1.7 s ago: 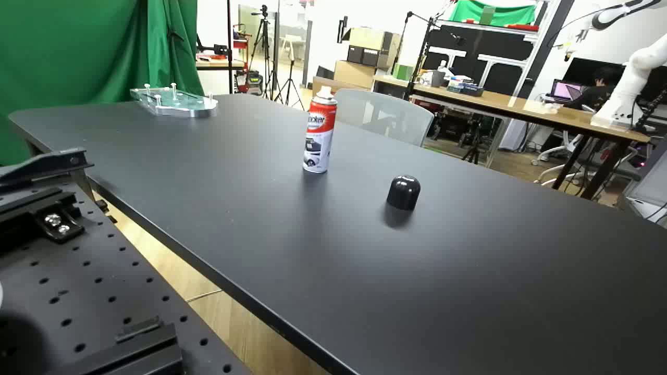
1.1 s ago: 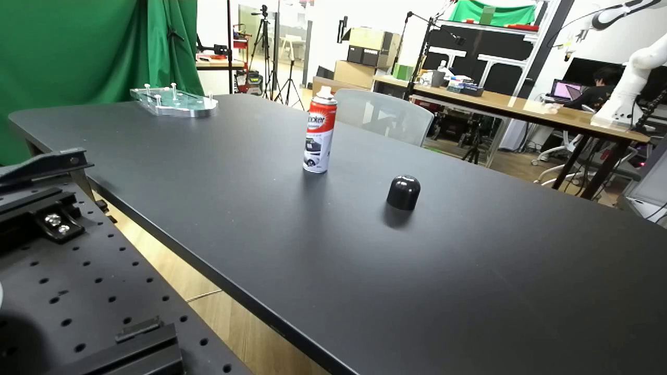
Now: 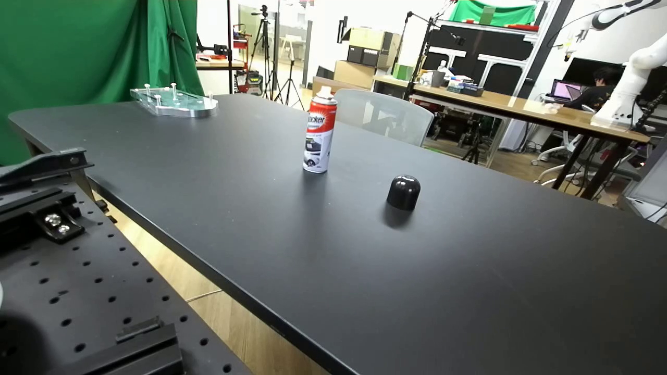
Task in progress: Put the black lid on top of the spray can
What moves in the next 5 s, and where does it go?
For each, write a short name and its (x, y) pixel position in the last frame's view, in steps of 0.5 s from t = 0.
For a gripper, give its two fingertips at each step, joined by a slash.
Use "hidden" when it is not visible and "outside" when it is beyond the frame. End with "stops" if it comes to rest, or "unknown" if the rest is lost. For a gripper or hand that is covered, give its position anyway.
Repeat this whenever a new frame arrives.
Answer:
black lid: (403, 193) (403, 193) (403, 193) (403, 193) (403, 193) (403, 193) (403, 193) (404, 193) (406, 192) (406, 173) (391, 113)
gripper: outside (511, 58)/(428, 64) (486, 94)/(417, 92) (471, 114)/(406, 109) (468, 148)/(410, 142) (450, 169)/(399, 159) (439, 184)/(391, 170) (430, 190)/(391, 176) (424, 192)/(397, 182) (425, 172)/(398, 163) (409, 107)/(381, 103)

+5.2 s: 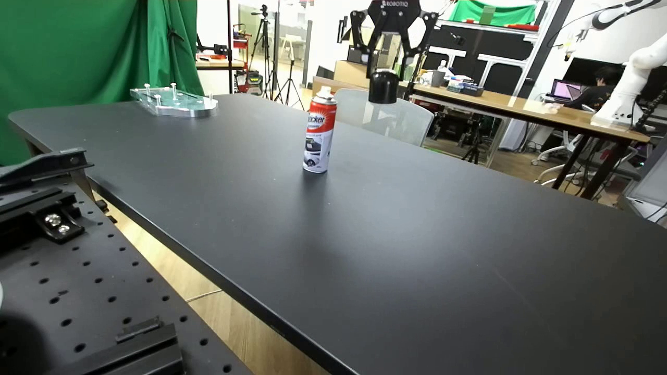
black lid: (384, 87) (350, 59) (329, 68) (328, 72) (326, 77) (326, 82) (327, 85) stops
gripper: (399, 81)/(371, 79) (364, 52)/(335, 51) (345, 62)/(317, 60) (341, 74)/(313, 71) (341, 73)/(314, 70) (340, 75)/(313, 72) (344, 78)/(317, 75) (342, 82)/(315, 78) (341, 82)/(315, 78) (337, 82)/(311, 78) (339, 82)/(306, 76)

